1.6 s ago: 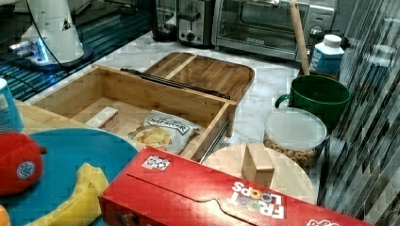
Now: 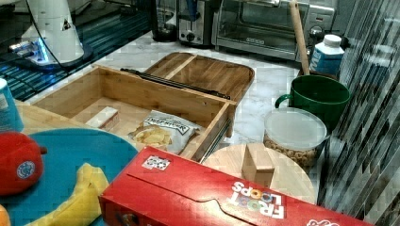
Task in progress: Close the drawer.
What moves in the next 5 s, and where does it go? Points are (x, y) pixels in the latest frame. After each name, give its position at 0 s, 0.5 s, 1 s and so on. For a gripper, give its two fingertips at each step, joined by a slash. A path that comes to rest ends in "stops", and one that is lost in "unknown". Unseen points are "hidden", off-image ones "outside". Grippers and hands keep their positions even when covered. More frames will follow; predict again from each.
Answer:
wooden drawer with black handle: (136, 115) (136, 115) (136, 115) (136, 115) (136, 115) (136, 115) (132, 118) (128, 122) (112, 136) (95, 152) (78, 167)
bag of potato chips: (164, 134) (164, 134) (164, 134) (164, 134) (164, 134) (163, 134) (160, 137) (156, 141) hidden hidden hidden
small white and red box: (102, 120) (102, 120) (102, 120) (102, 120) (102, 120) (102, 121) (98, 124) (92, 128) hidden hidden hidden
black robot gripper: (192, 21)/(194, 19) (194, 34)/(197, 33) (197, 48)/(199, 47) (193, 62)/(196, 61) (187, 75)/(190, 74) (180, 87)/(183, 85) (174, 90)/(178, 88) (169, 93)/(172, 92) (158, 107)/(161, 106) (145, 123)/(148, 121) (132, 139)/(136, 137)

